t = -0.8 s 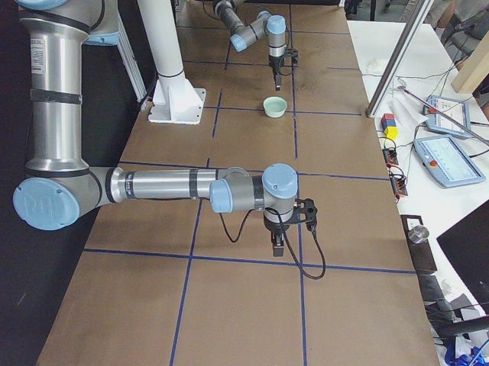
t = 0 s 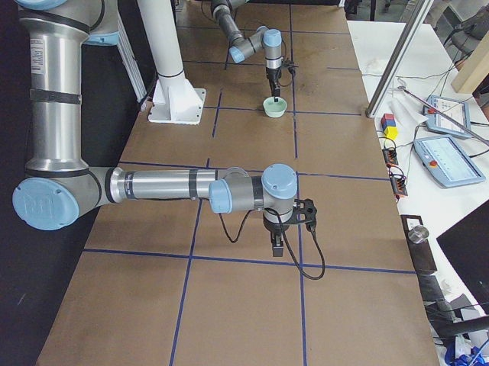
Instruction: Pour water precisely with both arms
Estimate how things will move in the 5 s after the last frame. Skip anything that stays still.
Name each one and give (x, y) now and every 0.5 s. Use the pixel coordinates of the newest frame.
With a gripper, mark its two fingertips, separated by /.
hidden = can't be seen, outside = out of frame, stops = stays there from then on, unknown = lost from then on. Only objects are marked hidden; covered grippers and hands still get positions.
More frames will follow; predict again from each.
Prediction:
pale green bowl: (275, 107) (275, 107) (276, 99) (278, 86) (280, 73) (278, 54) (275, 39) (273, 41) stops
robot's left gripper: (275, 96)/(277, 102) (274, 101)/(275, 102) (274, 102)/(274, 102) (278, 94)/(278, 94) (281, 70)/(281, 70) (281, 48)/(281, 48) (276, 34)/(276, 34) (274, 36)/(274, 36) (274, 36)/(274, 37) (276, 34)/(275, 36) (280, 22)/(278, 27)

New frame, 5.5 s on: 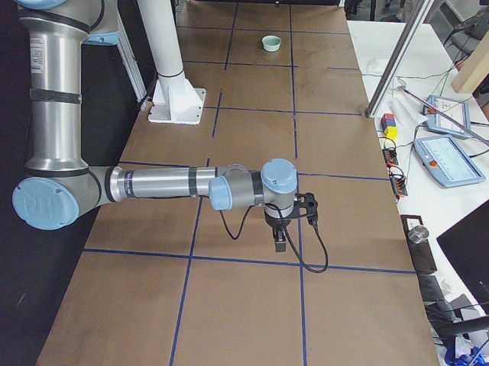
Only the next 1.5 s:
robot's left gripper: (282, 0)/(279, 6) outside stops

